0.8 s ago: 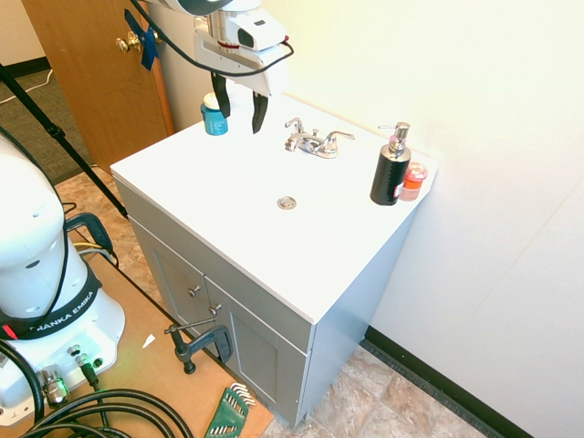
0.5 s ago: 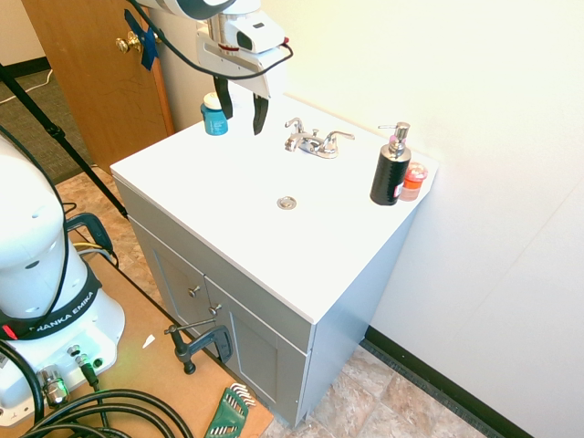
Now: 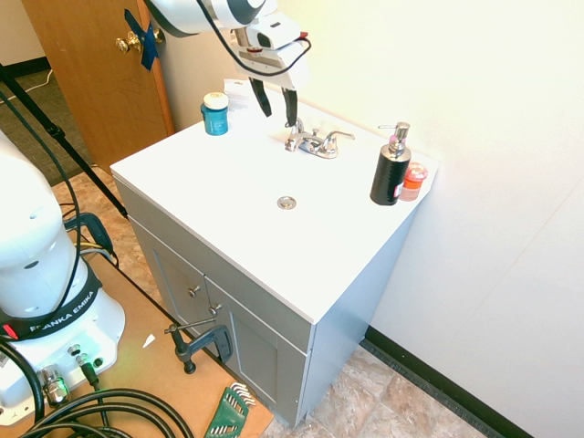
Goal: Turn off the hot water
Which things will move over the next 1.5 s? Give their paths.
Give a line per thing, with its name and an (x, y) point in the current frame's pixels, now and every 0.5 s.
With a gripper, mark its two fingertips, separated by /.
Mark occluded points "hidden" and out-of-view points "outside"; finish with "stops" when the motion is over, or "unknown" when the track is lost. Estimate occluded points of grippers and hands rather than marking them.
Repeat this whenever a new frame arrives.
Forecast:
black two-finger gripper: (269, 117)/(291, 127) (297, 118)/(318, 125) (295, 122)/(316, 129) (291, 127)/(312, 133)

